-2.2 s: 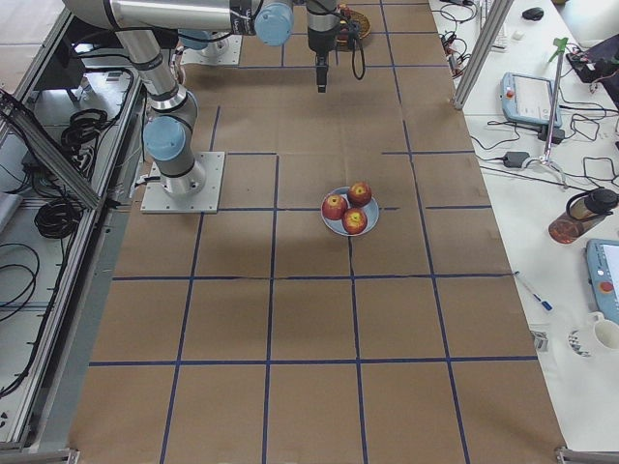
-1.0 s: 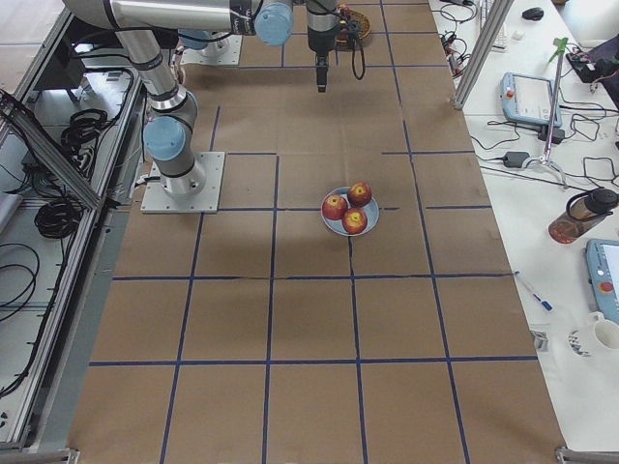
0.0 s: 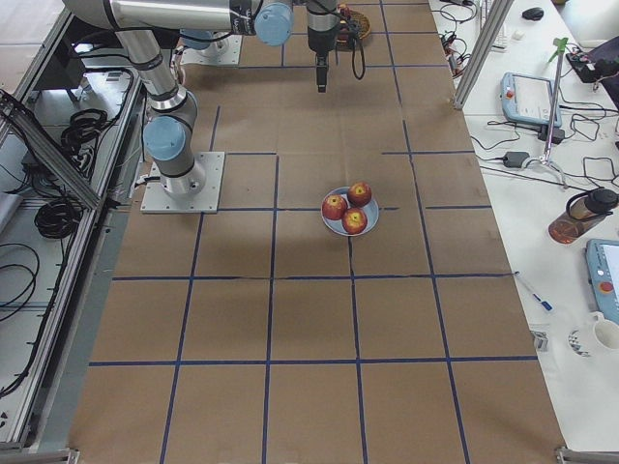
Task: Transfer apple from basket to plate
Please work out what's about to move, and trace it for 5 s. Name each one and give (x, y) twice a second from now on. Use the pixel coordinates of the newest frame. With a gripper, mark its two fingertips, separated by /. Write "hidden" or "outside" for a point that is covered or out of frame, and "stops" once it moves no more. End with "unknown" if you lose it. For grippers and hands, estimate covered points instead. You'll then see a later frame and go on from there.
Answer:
red-yellow apple: hidden hidden hidden hidden (360, 23) (360, 24) (359, 24) (354, 40) (347, 64) (340, 87) (342, 93)
robot's left gripper: outside/(314, 11) (334, 8)/(328, 20) (344, 16)/(337, 26) (349, 22)/(342, 33) (348, 28)/(341, 38) (347, 31)/(342, 39) (350, 29)/(346, 35) (352, 25)/(349, 32) (346, 52)/(345, 59) (342, 85)/(341, 94) (345, 96)/(344, 104)

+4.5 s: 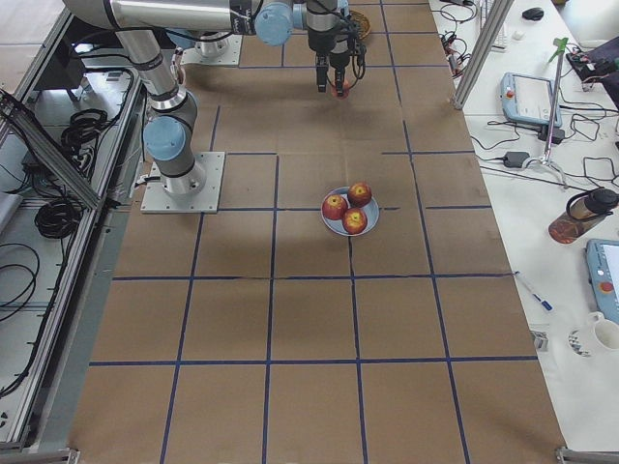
red-yellow apple: (339, 88) (342, 93) (344, 98) stops
robot's left gripper: (342, 86)/(341, 95) (345, 96)/(344, 105) (346, 97)/(345, 106) (346, 97)/(344, 107) (346, 92)/(344, 106) (343, 66)/(340, 80) (334, 13)/(330, 26) outside stops
robot's right gripper: (323, 71)/(322, 90) (323, 71)/(322, 90) (323, 71)/(322, 91) (323, 71)/(322, 91) (323, 71)/(322, 90) (323, 71)/(322, 91) (324, 71)/(323, 90) (330, 73)/(329, 92) (344, 60)/(342, 77) (352, 66)/(350, 82) (352, 84)/(350, 100)

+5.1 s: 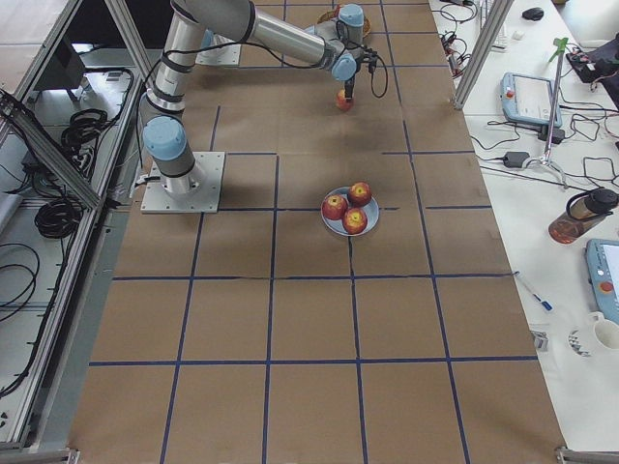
red-yellow apple: (344, 100) (345, 99) (347, 100) (355, 114) (363, 129) (361, 153) (357, 179) (355, 194) stops
robot's right gripper: (351, 86)/(349, 102) (345, 97)/(343, 112) (347, 99)/(345, 109) (356, 94)/(354, 104) (362, 133)/(361, 146) (356, 175)/(355, 188) (354, 193)/(354, 207) (352, 193)/(352, 208) (358, 186)/(358, 209) (368, 149)/(369, 172) (349, 99)/(350, 120)

